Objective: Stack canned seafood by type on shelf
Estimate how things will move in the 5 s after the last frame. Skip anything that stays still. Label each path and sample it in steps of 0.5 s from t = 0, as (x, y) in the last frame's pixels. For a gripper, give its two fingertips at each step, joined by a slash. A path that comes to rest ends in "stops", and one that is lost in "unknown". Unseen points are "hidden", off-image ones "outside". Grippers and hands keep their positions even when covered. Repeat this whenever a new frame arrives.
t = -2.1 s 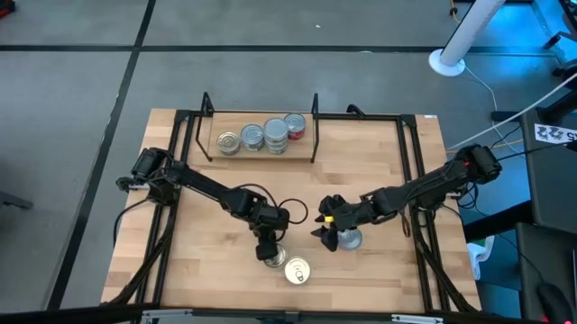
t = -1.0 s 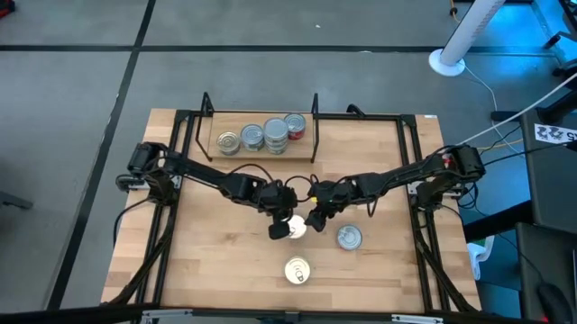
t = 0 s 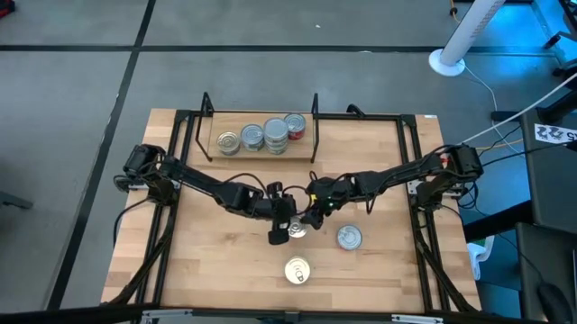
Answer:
gold-lidded can with reddish label: (297, 227) (297, 228) (295, 228) (291, 219) (286, 204) (280, 188) stops
robot's left gripper: (294, 215)/(294, 215) (295, 214)/(295, 214) (295, 213)/(295, 215) (284, 207)/(279, 219) (277, 199)/(271, 207) (273, 200)/(269, 208) (272, 198)/(269, 205) (272, 198)/(269, 205) (273, 198)/(269, 205) (273, 194)/(270, 201) (274, 188)/(271, 196)
robot's right gripper: (301, 221)/(306, 214) (300, 226)/(304, 219) (300, 225)/(303, 220) (293, 216)/(296, 214) (288, 194)/(291, 196) (286, 183)/(287, 187) stops

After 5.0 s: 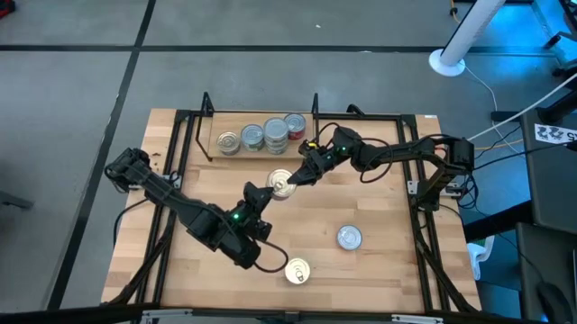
gold-lidded can with reddish label: (281, 184) (282, 186) (282, 187) (282, 187) (281, 186) (281, 186) (281, 184) (278, 181) (259, 170) (229, 156) (224, 149)
robot's left gripper: (274, 188)/(271, 196) (275, 187)/(272, 196) (278, 190)/(277, 199) (278, 194)/(275, 203) (279, 193)/(276, 203) (284, 189)/(281, 201) (283, 190)/(279, 196) (283, 190)/(279, 196) (260, 173)/(258, 182) (235, 157)/(235, 167) (227, 148)/(228, 158)

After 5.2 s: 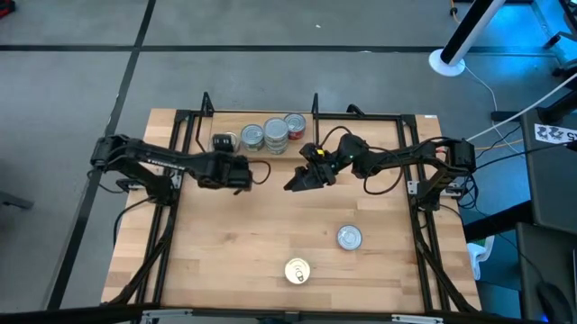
robot's left gripper: (229, 145)/(230, 155) (233, 139)/(234, 148) (233, 138)/(234, 149) (234, 136)/(235, 150) (236, 134)/(237, 147) (239, 137)/(240, 150) (250, 143)/(254, 157) (273, 197)/(279, 209) (280, 251)/(287, 259) (284, 264)/(291, 272) (280, 261)/(288, 268)
robot's right gripper: (292, 187)/(284, 187) (291, 192)/(284, 191) (291, 193)/(284, 191) (291, 193)/(284, 191) (291, 193)/(284, 192) (290, 194)/(285, 192) (293, 193)/(286, 190) (308, 208)/(308, 195) (324, 233)/(323, 217) stops

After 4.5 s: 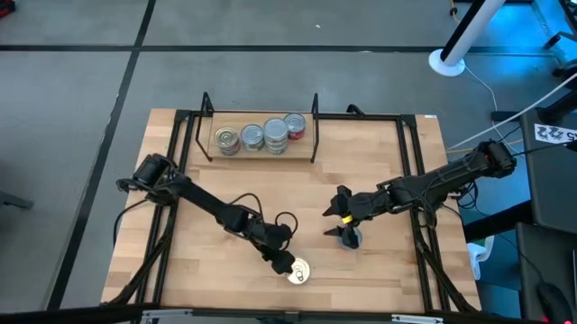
gold-lidded can with blue label: (298, 271) (298, 271) (296, 271) (295, 271) (295, 269) (297, 261) (298, 254) (299, 252) (293, 247) (288, 250) (286, 251)
robot's left gripper: (284, 264)/(291, 272) (280, 261)/(288, 268) (282, 263)/(287, 267) (284, 265)/(285, 265) (290, 254)/(290, 254) (292, 246)/(292, 246) (291, 244)/(291, 244) (292, 241)/(292, 241) (292, 239)/(292, 239) (293, 237)/(293, 237) (292, 221)/(292, 221)
robot's right gripper: (324, 234)/(323, 216) (323, 231)/(322, 213) (322, 229)/(322, 211) (322, 229)/(322, 211) (324, 230)/(320, 211) (331, 246)/(323, 228) (325, 256)/(316, 239) (323, 257)/(314, 240) (318, 249)/(311, 232) (308, 254)/(302, 236) (308, 254)/(302, 236)

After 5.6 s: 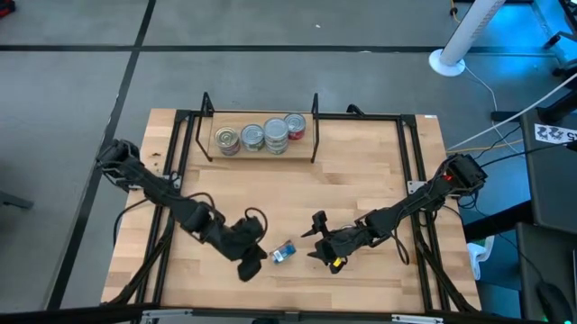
gold-lidded can with blue label: (283, 252) (283, 252) (283, 252) (283, 252) (283, 252) (283, 252) (283, 252) (283, 252) (285, 252) (285, 249) (278, 237)
robot's left gripper: (268, 254)/(268, 254) (266, 244)/(272, 256) (270, 246)/(276, 262) (270, 241)/(276, 256) (276, 244)/(282, 262) (270, 244)/(278, 261) (273, 244)/(281, 261) (276, 242)/(284, 259) (279, 244)/(285, 262) (279, 242)/(285, 259) (274, 241)/(278, 252)

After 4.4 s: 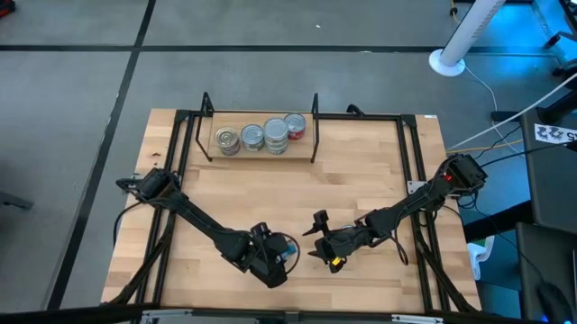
gold-lidded can with blue label: (286, 250) (283, 246) (260, 201) (252, 162) (246, 136) (230, 130) stops
robot's left gripper: (279, 243)/(285, 260) (278, 245)/(282, 255) (254, 201)/(259, 211) (242, 156)/(246, 166) (235, 132)/(238, 142) (226, 127)/(229, 137) (219, 132)/(222, 142) (225, 133)/(228, 144) stops
robot's right gripper: (308, 253)/(303, 235) (312, 250)/(307, 232) (325, 240)/(320, 221) stops

